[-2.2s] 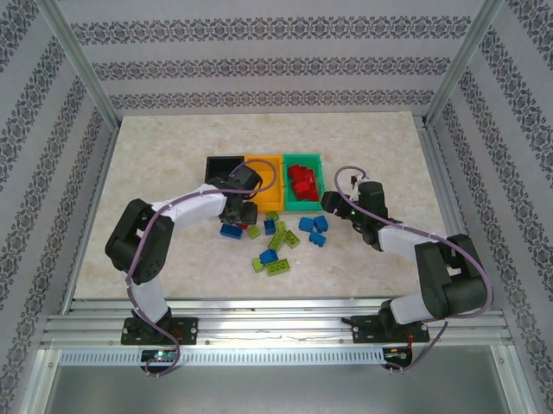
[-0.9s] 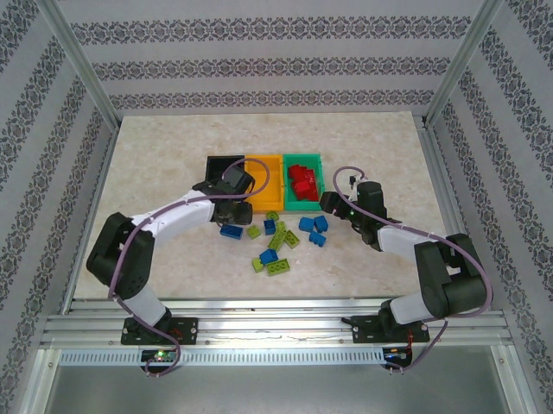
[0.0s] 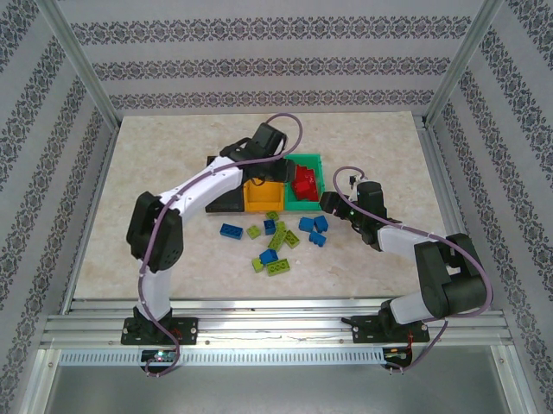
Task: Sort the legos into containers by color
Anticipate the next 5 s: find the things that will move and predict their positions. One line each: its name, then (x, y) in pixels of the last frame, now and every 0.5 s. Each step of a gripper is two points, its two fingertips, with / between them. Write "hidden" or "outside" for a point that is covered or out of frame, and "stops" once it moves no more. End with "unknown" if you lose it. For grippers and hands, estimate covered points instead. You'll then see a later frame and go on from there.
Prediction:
long lime green brick: (277, 241) (277, 241) (277, 241) (277, 241) (277, 241) hidden (277, 241) (277, 241) (278, 239) (281, 195) (259, 178)
robot's left gripper: (277, 172)/(289, 173) (284, 177)/(301, 179) (270, 192)/(288, 195) (248, 219)/(265, 222) (229, 218)/(246, 217) (228, 220)/(244, 220) (236, 226)/(251, 226) (238, 226)/(252, 226) (238, 223)/(252, 223) (233, 235)/(246, 233) (233, 235)/(247, 234)
robot's right gripper: (324, 197)/(342, 202) (324, 197)/(342, 202) (324, 197)/(342, 202) (318, 211)/(337, 215) (283, 224)/(303, 222) (268, 238)/(287, 237) (271, 234)/(290, 233) (264, 235)/(282, 234) (273, 231)/(283, 230) (277, 184)/(287, 184) (263, 169)/(278, 169)

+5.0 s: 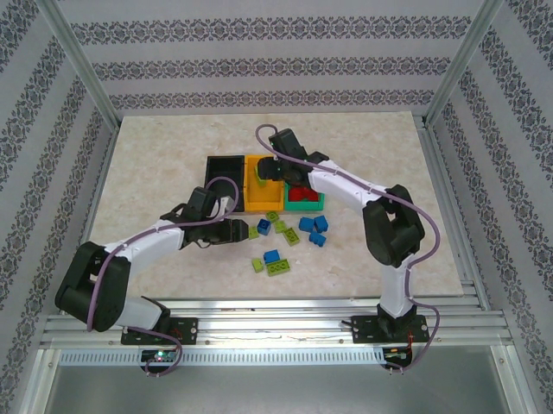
small lime green brick: (252, 233) hidden hidden hidden hidden hidden hidden hidden hidden hidden (258, 198)
robot's left gripper: (233, 235)/(247, 234) (239, 230)/(253, 232) (241, 227)/(255, 234) (245, 226)/(257, 237) (248, 226)/(260, 237) (251, 227)/(258, 234) (247, 225)/(254, 231) (255, 193)/(263, 198) (255, 175)/(272, 184) (241, 195)/(258, 200) (244, 205)/(261, 209)
robot's right gripper: (263, 169)/(278, 168) (279, 184)/(296, 184) (289, 187)/(306, 187) (293, 188)/(310, 188) (295, 188)/(313, 188) (296, 187)/(314, 188) (296, 187)/(313, 188) (295, 187)/(313, 188) (291, 206)/(308, 206) (278, 234)/(295, 230) (282, 237)/(300, 231)

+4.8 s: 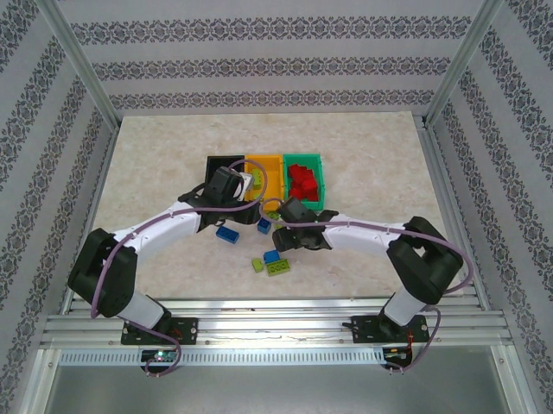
robot's left gripper: (240, 206)/(257, 211) (245, 206)/(261, 210) (240, 213)/(257, 217) (234, 219)/(250, 221) (234, 220)/(250, 221) (233, 214)/(249, 213) (235, 214)/(250, 213) (235, 214)/(250, 213) (234, 214)/(249, 213) stops
robot's right gripper: (280, 240)/(298, 234) (285, 237)/(297, 232) (279, 224)/(288, 221) (262, 181)/(274, 181) (266, 194)/(280, 193) (272, 220)/(287, 217) (274, 225)/(288, 221) (272, 224)/(283, 221) (267, 227)/(276, 224) (266, 192)/(275, 191) (258, 184)/(272, 183)

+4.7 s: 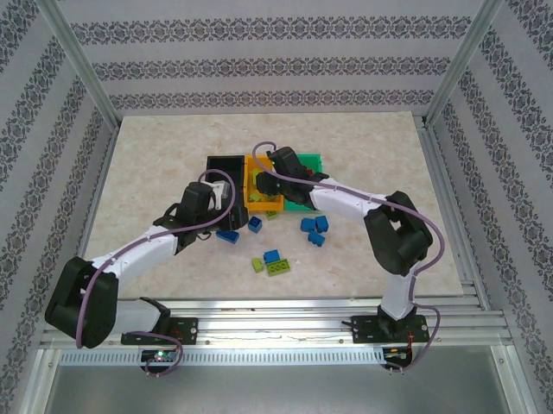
small lime green brick: (271, 214) hidden hidden (271, 214) hidden hidden hidden hidden (265, 169) stops
robot's left gripper: (232, 214)/(246, 214) (231, 216)/(247, 215) (234, 218)/(250, 217) (234, 217)/(249, 215) (234, 217)/(249, 216) (233, 216)/(249, 215) (233, 217)/(249, 215) (235, 221)/(250, 220) (236, 237)/(250, 235) (242, 255)/(257, 258) (250, 259)/(264, 265)
robot's right gripper: (260, 181)/(271, 180) (264, 197)/(278, 195) (268, 206)/(282, 205) (264, 211)/(278, 209) (265, 216)/(280, 213) (265, 216)/(275, 213) (266, 206)/(276, 204) (267, 170)/(277, 169) (266, 170)/(279, 170) (274, 181)/(288, 181) (272, 181)/(286, 181)

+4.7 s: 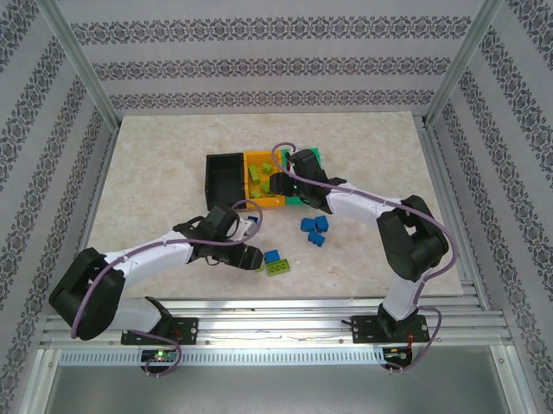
small lime green brick: (257, 265) hidden hidden hidden hidden hidden hidden hidden (261, 167) stops
robot's left gripper: (246, 258)/(261, 263) (250, 261)/(264, 268) (250, 259)/(264, 266) (252, 258)/(262, 264) (252, 224)/(261, 227) (258, 168)/(267, 168) (259, 165)/(271, 164) (253, 173)/(268, 173) (244, 184)/(259, 185) (240, 194)/(255, 195) (239, 199)/(254, 199)
robot's right gripper: (273, 181)/(287, 181) (272, 180)/(286, 180) (273, 180)/(287, 180) (273, 181)/(288, 181) (280, 183)/(294, 183) (300, 193)/(315, 193) (287, 220)/(301, 220) (275, 237)/(289, 236) (272, 260)/(287, 256) (273, 265)/(293, 261) (264, 266)/(286, 260)

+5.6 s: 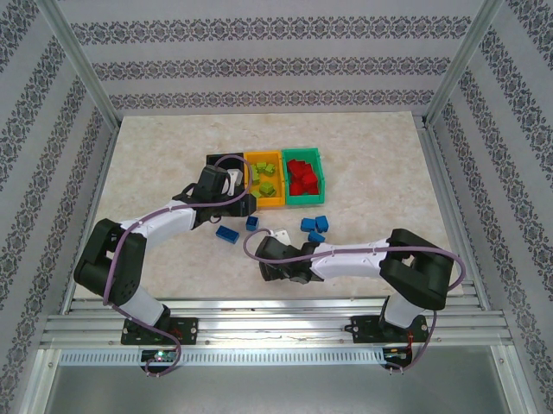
robot's left gripper: (239, 203)/(253, 204) (238, 204)/(253, 205) (238, 204)/(252, 204) (236, 209)/(250, 209) (237, 214)/(251, 214) (239, 219)/(255, 218) (242, 214)/(257, 214) (246, 215)/(261, 216) (250, 223)/(262, 225) (252, 220)/(260, 221) (231, 190)/(239, 191)
robot's right gripper: (268, 266)/(286, 261) (279, 257)/(297, 254) (292, 226)/(310, 226) (268, 182)/(285, 183) (264, 160)/(283, 162) (282, 187)/(302, 188) (298, 200)/(319, 202) stops

